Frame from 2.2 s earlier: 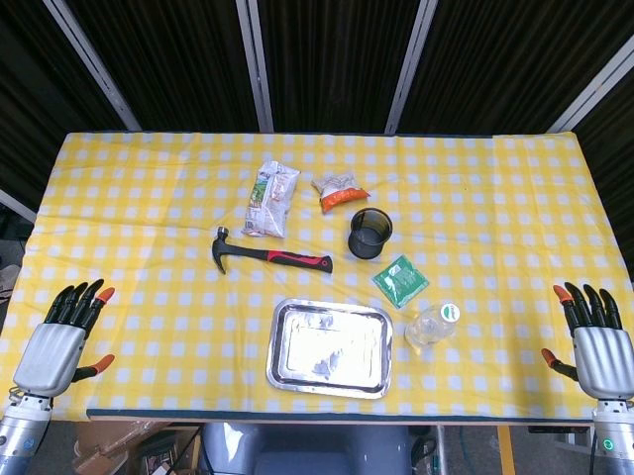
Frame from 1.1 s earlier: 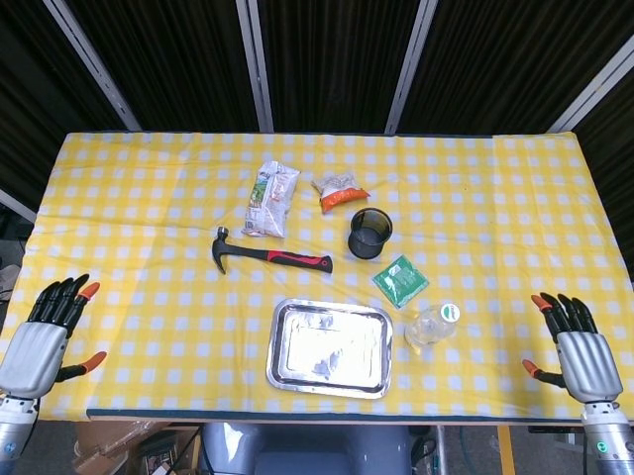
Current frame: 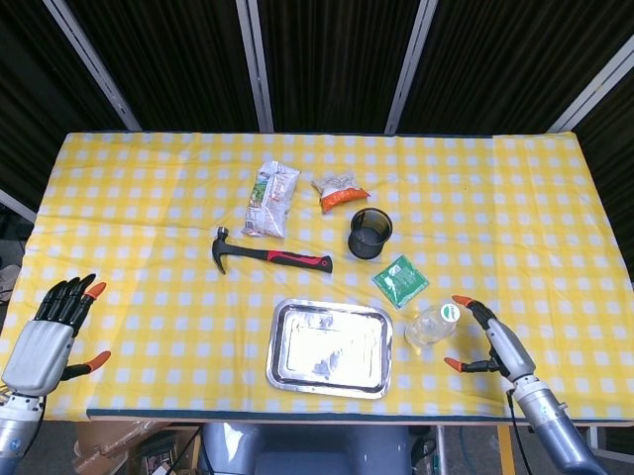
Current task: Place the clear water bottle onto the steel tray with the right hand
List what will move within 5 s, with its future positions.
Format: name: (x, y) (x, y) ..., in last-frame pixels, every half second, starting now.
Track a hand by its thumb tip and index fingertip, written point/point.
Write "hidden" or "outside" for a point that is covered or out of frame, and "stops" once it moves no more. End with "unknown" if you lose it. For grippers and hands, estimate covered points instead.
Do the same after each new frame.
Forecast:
clear water bottle: (431, 326) (431, 326) (433, 330) (438, 329) (426, 338) (396, 345) (409, 331) (432, 307) (438, 325) (435, 338) (460, 319)
left robot hand: (110, 352)/(105, 284) (112, 351)/(108, 283) (112, 351)/(108, 283) (111, 350)/(105, 281) (109, 348)/(101, 280) (107, 347)/(99, 278) (105, 346)/(97, 277) (103, 346)/(92, 277) stops
right robot hand: (445, 359)/(453, 297) (420, 355)/(425, 301) (412, 340)/(419, 317) (413, 340)/(420, 316) (403, 351)/(409, 323) (374, 359)/(380, 331) (385, 345)/(391, 315) (403, 325)/(411, 293) (412, 345)/(417, 316) (410, 354)/(415, 329) (431, 337)/(438, 307)

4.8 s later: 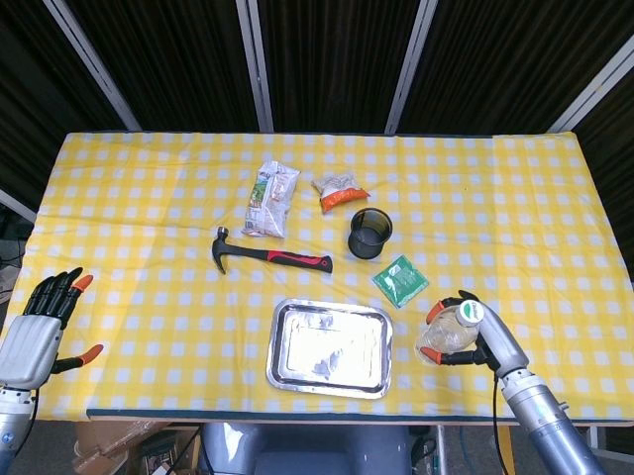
clear water bottle: (449, 332) (477, 301) (446, 340) (394, 359) (345, 353) (357, 339) (451, 323) (457, 330) (362, 332) (367, 331) (436, 337)
left robot hand: (102, 345)/(92, 276) (99, 345)/(87, 275) (98, 345)/(86, 275) (104, 348)/(94, 278) (103, 347)/(94, 277) (101, 346)/(90, 276) (102, 347)/(93, 277) (107, 348)/(99, 278) (109, 349)/(102, 279) (106, 348)/(99, 278) (111, 350)/(105, 280)
right robot hand: (421, 348)/(428, 321) (446, 320)/(453, 287) (419, 360)/(424, 332) (373, 378)/(375, 348) (327, 372)/(329, 343) (338, 355)/(341, 327) (425, 337)/(433, 310) (430, 344)/(435, 316) (340, 350)/(344, 319) (346, 347)/(350, 317) (410, 351)/(416, 323)

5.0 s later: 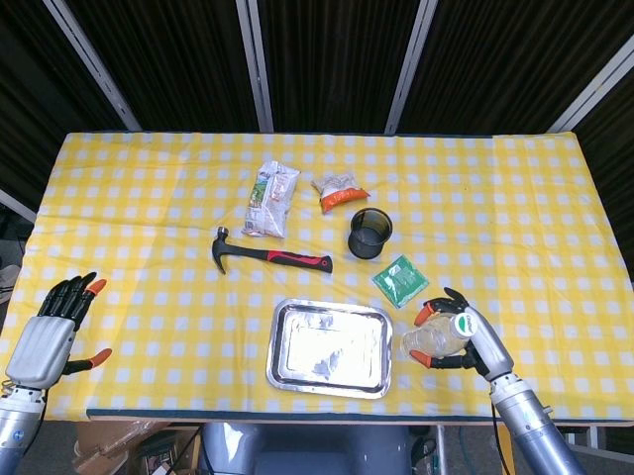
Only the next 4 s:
clear water bottle: (436, 337) (385, 355) (319, 351) (322, 350) (325, 347) (331, 346) stops
right robot hand: (410, 351)/(416, 323) (364, 371)/(367, 341) (299, 370)/(302, 340) (303, 366)/(305, 339) (306, 363)/(308, 336) (314, 364)/(314, 331) (325, 377)/(319, 319) (388, 381)/(383, 311) (502, 399)/(495, 327)

